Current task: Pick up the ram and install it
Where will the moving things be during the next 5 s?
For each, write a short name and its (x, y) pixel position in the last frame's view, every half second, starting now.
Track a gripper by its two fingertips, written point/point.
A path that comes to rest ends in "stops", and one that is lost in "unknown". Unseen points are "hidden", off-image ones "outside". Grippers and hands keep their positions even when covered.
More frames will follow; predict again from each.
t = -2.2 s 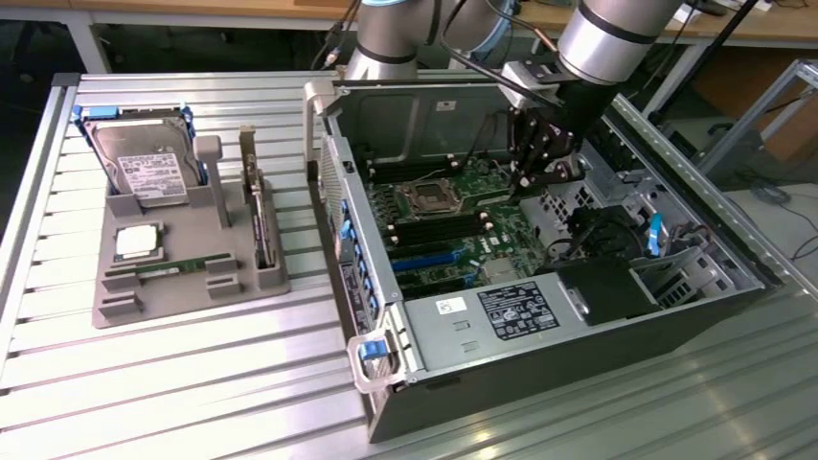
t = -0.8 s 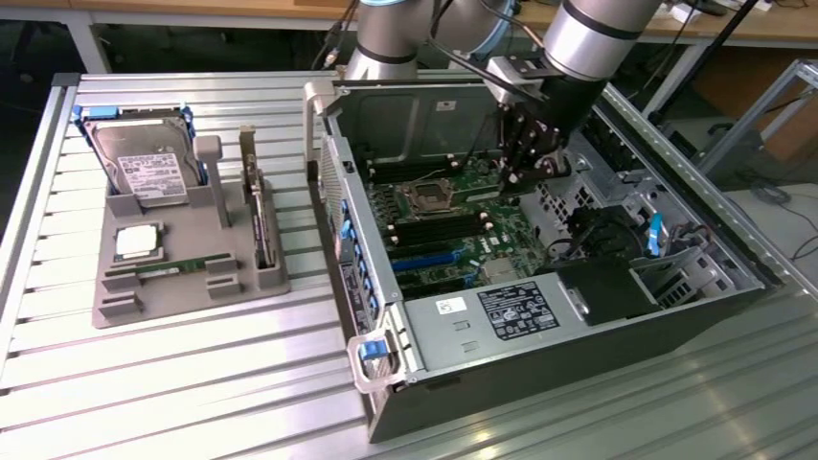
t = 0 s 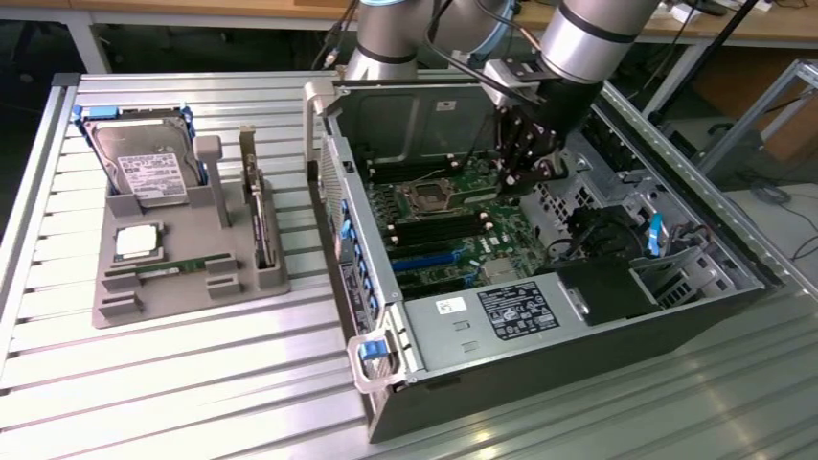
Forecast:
green RAM stick: (487, 195) (486, 196) (485, 197) (483, 198) (482, 199) (481, 200) (477, 202) (473, 204) (469, 207) (464, 211) (458, 214)
gripper: (500, 188)/(501, 189) (499, 189)/(500, 190) (498, 190)/(499, 191) (497, 191)/(498, 192) (496, 191)/(497, 193) (494, 192)/(495, 194) (489, 194)/(490, 195) (486, 195)/(487, 197) (479, 201)/(480, 203) (475, 204)/(476, 206) (470, 208)/(471, 209)

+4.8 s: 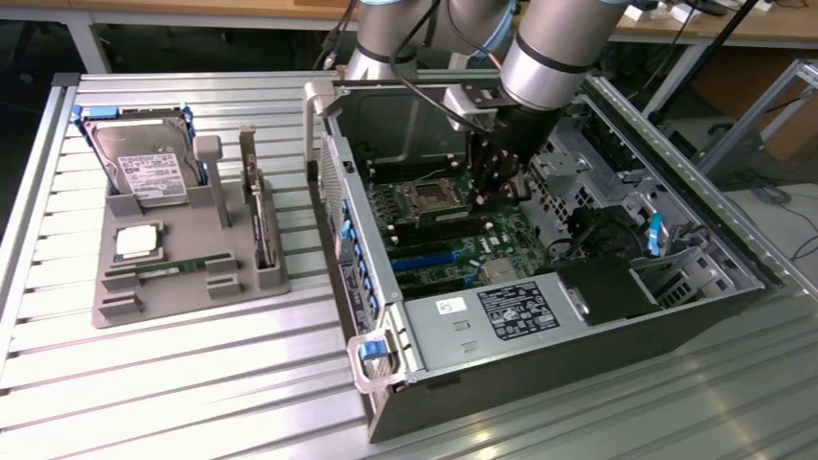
green RAM stick: (459, 213) (457, 215) (454, 216) (450, 217) (448, 219) (445, 222) (443, 224) stops
gripper: (472, 206)/(473, 208) (469, 209)/(470, 210) (467, 210)/(468, 212) (462, 210)/(463, 211) (459, 212)/(459, 213) (456, 215)/(457, 216) (455, 217)/(456, 219) stops

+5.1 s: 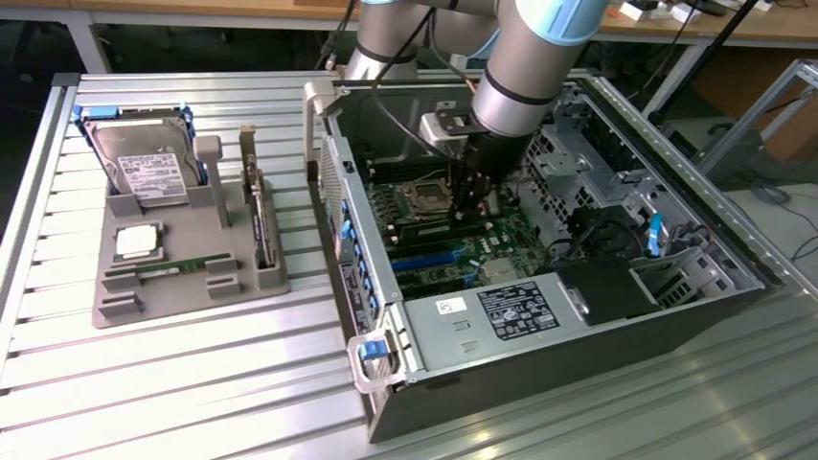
gripper: (452, 221)/(453, 223) (452, 222)/(452, 223) (452, 223)/(452, 224) (451, 221)/(453, 227) (456, 209)/(458, 215) (473, 208)/(473, 208) (499, 204)/(499, 204) (512, 199)/(512, 199) (519, 185)/(519, 186) stops

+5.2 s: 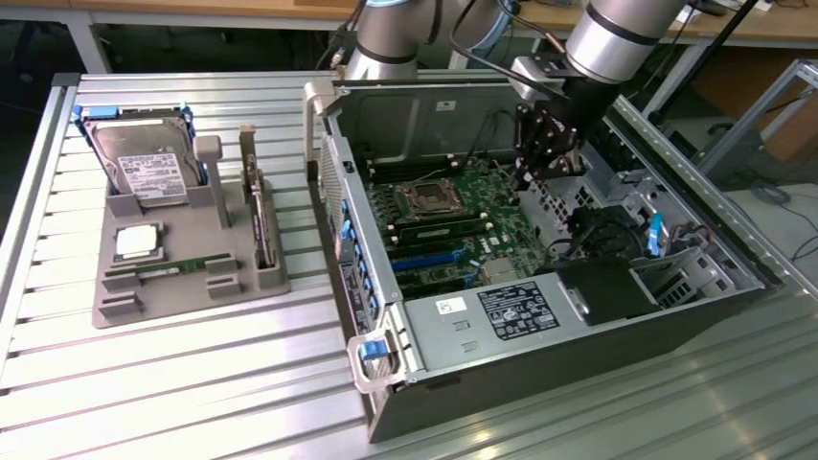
gripper: (516, 188)/(516, 188) (502, 199)/(502, 199) (492, 208)/(492, 208) (487, 217)/(487, 217) (486, 218)/(486, 218) (485, 213)/(485, 213) (483, 218)/(483, 218) (474, 215)/(474, 215) (443, 219)/(443, 219) (413, 224)/(413, 224) (410, 226)/(410, 226)

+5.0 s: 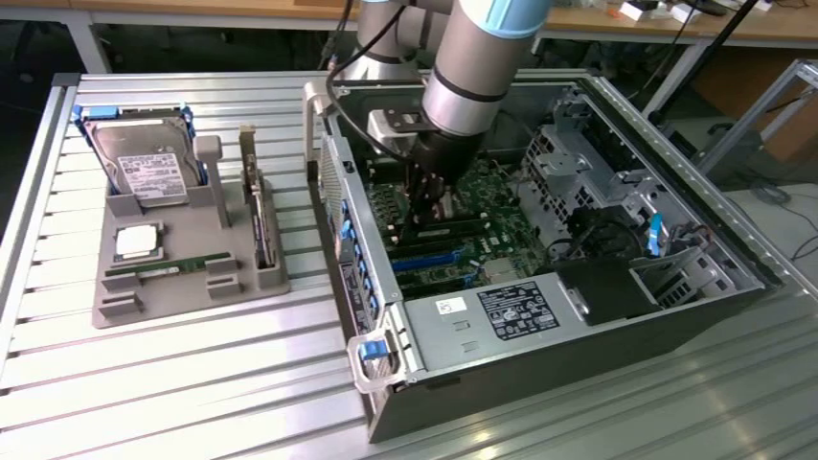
gripper: (410, 226)/(410, 226) (409, 229)/(409, 229) (414, 223)/(414, 223) (435, 218)/(435, 218) (462, 214)/(462, 214) (488, 211)/(488, 211) (502, 207)/(502, 207) (514, 193)/(514, 193) (518, 188)/(518, 188) stops

